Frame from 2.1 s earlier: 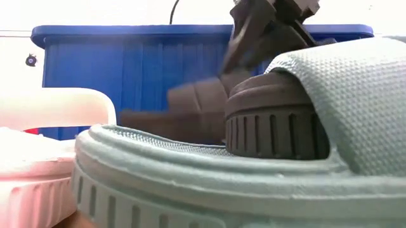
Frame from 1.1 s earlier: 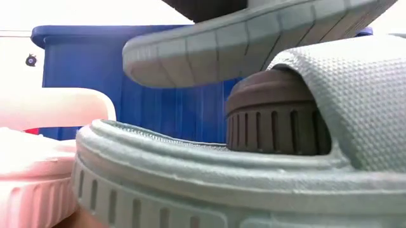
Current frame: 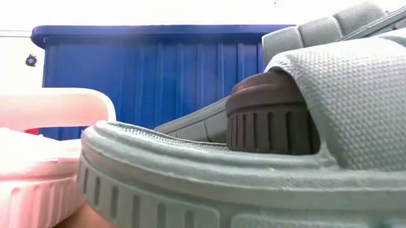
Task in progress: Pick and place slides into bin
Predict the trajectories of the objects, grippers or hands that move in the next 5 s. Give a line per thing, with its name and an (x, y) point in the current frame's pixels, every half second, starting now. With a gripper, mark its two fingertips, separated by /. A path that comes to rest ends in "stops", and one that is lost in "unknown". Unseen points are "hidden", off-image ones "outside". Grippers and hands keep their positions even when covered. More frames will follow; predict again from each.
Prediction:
right gripper: outside outside outside (226, 20)/(265, 11) (209, 14)/(248, 8) (185, 20)/(217, 16) (164, 38)/(185, 34) (152, 45)/(178, 41) (146, 51)/(171, 48) (147, 54)/(167, 51) (150, 54)/(165, 52)

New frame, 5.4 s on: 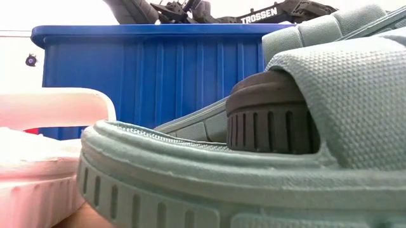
black slide sandal: hidden hidden (173, 23) (200, 15) (225, 7) (239, 2) (242, 2) (243, 4) (244, 6) (243, 7) (236, 9)
right gripper: (152, 54)/(164, 52) (155, 39)/(165, 38) (165, 11)/(174, 11) (190, 4)/(199, 4) (204, 0)/(214, 0) outside outside outside (240, 1)/(265, 10) (239, 2)/(264, 11) (232, 3)/(251, 17)

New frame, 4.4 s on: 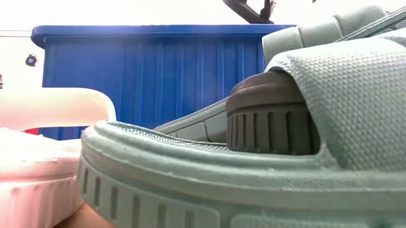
black slide sandal: (245, 7) (237, 9) (235, 9) (234, 9) (233, 10) (232, 10) (230, 10) (226, 10) (223, 10) (220, 10) (214, 10)
left gripper: outside outside outside outside outside outside (161, 4)/(219, 3) (158, 4)/(214, 4) (157, 4)/(210, 4) (158, 2)/(207, 4) (193, 1)/(206, 4)
right gripper: (241, 2)/(266, 10) (232, 3)/(252, 16) (229, 4)/(249, 17) (229, 4)/(249, 18) (229, 4)/(250, 19) (228, 4)/(248, 19) (228, 4)/(247, 19) (227, 5)/(246, 22) (226, 5)/(246, 23) (226, 5)/(245, 23) (232, 11)/(242, 25)

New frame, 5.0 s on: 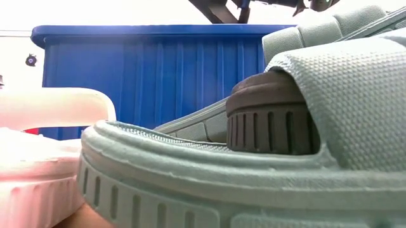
black slide sandal: (214, 10) (183, 11) (171, 14) (161, 21) (152, 28) hidden hidden hidden hidden hidden hidden
left gripper: (193, 1)/(206, 4) (175, 5)/(185, 5) (160, 5)/(171, 5) (153, 15)/(164, 15) (146, 25)/(156, 24) (143, 35)/(154, 34) (141, 43)/(151, 42) (136, 49)/(146, 48) (136, 50)/(146, 49) stops
right gripper: (232, 11)/(242, 25) (239, 23)/(244, 25) (239, 23)/(244, 25) (237, 19)/(242, 21) (235, 15)/(241, 17) stops

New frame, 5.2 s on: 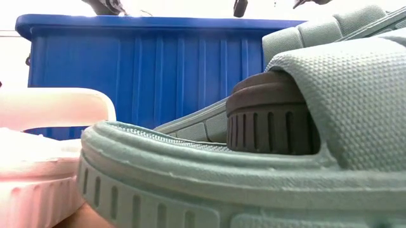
left gripper: (135, 53)/(147, 52) (134, 53)/(148, 52) (127, 56)/(148, 53) (127, 54)/(151, 52) (127, 54)/(151, 52) (127, 54)/(151, 52) (127, 53)/(153, 50) (128, 43)/(161, 41) (129, 34)/(170, 32) (138, 17)/(177, 18) outside
right gripper: (235, 16)/(240, 17) (235, 16)/(240, 17) (235, 16)/(240, 17) (235, 18)/(240, 20) (235, 18)/(240, 20) (235, 18)/(240, 20) (236, 18)/(242, 19) (244, 14)/(250, 15) (252, 10)/(257, 12) (265, 5)/(270, 7) (294, 4)/(300, 6)

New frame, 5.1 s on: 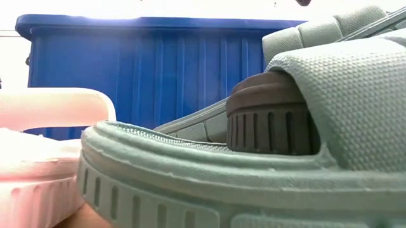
green slide with segmented strap: (301, 74) (301, 74) (301, 74) (301, 74) (301, 74) (301, 74) (301, 74) (301, 74) (301, 74) (292, 78) (282, 82)
right gripper: (301, 4)/(306, 6) (331, 0)/(336, 1) outside outside outside outside outside outside outside (387, 5)/(405, 3) (379, 6)/(401, 4)

